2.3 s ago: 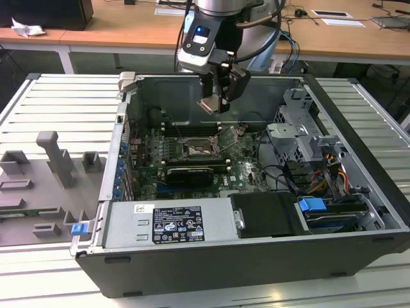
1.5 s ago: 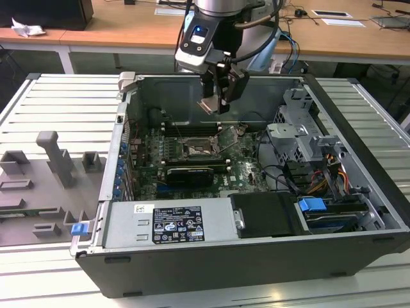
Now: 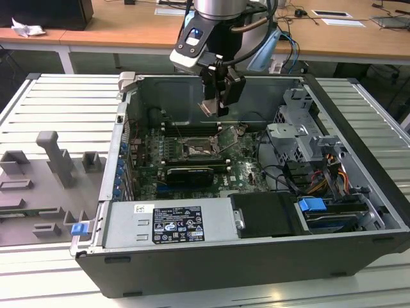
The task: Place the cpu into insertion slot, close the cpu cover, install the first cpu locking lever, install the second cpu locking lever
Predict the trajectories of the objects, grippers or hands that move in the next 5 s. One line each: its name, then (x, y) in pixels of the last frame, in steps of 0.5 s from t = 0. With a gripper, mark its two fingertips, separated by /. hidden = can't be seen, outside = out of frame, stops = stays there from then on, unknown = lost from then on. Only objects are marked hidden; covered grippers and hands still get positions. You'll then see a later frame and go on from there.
gripper: (221, 117)/(210, 104) (221, 118)/(211, 105) (220, 119)/(212, 105) (220, 119)/(212, 105) (220, 119)/(212, 105) (220, 119)/(213, 105) (219, 121)/(213, 106) (218, 122)/(213, 107) (217, 123)/(212, 109) stops

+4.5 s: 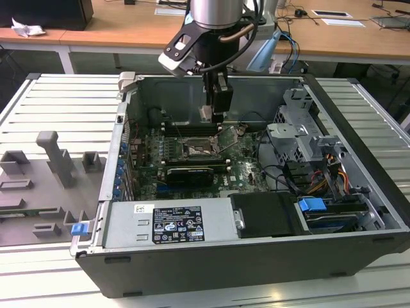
silver CPU chip: (211, 113) (211, 114) (210, 114) (210, 115) (210, 116) (209, 117) (209, 118) (208, 119) stops
gripper: (217, 124)/(212, 110) (216, 125)/(211, 111) (216, 126)/(211, 112) (216, 127)/(211, 113) (216, 128)/(211, 113) (216, 129)/(211, 114) (215, 129)/(210, 115) stops

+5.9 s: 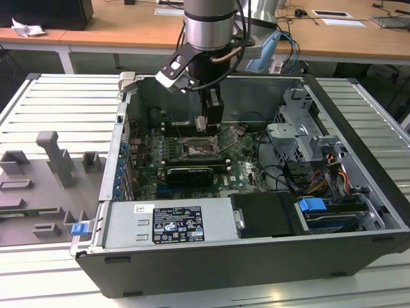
silver CPU chip: (206, 123) (206, 125) (206, 128) (205, 130) (204, 133) (202, 136) (201, 138) (200, 141) (199, 143) stops
gripper: (211, 134)/(207, 120) (210, 136)/(207, 122) (210, 139)/(207, 125) (210, 141)/(206, 127) (209, 144)/(206, 131) (205, 148)/(203, 134) (202, 149)/(200, 136) (201, 152)/(199, 139) stops

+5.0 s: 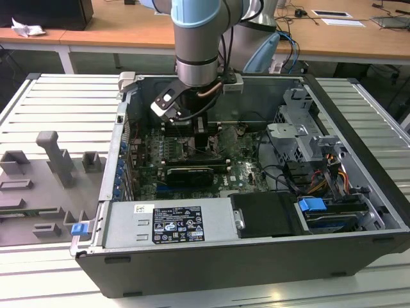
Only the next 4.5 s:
gripper: (201, 155)/(199, 142) (200, 156)/(199, 143) (201, 157)/(199, 144) (201, 157)/(199, 144) (201, 158)/(199, 143) (201, 156)/(199, 141) (200, 151)/(199, 143) (200, 148)/(200, 145) (200, 146)/(200, 145) (203, 146)/(203, 145)

